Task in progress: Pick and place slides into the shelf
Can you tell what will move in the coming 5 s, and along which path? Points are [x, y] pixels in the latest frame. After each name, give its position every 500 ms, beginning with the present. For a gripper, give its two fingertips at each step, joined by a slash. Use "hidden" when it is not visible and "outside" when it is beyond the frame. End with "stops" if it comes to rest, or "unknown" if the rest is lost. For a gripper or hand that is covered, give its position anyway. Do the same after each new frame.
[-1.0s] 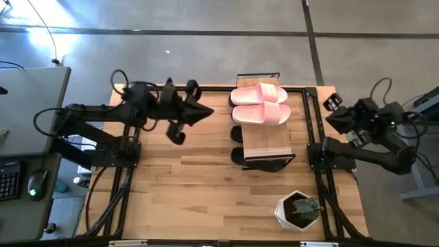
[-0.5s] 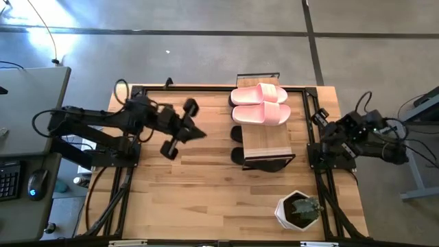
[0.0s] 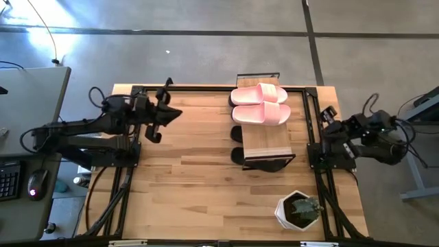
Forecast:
robot's left gripper: [183, 113]/[183, 113] [168, 118]/[168, 118] [167, 125]/[167, 125] [169, 128]/[169, 128] [175, 132]/[175, 132] [177, 134]/[177, 134] stops
robot's right gripper: [323, 136]/[323, 136] [304, 138]/[304, 138] [294, 139]/[294, 139] [285, 139]/[285, 139] [281, 142]/[281, 142] [278, 139]/[278, 139] stops

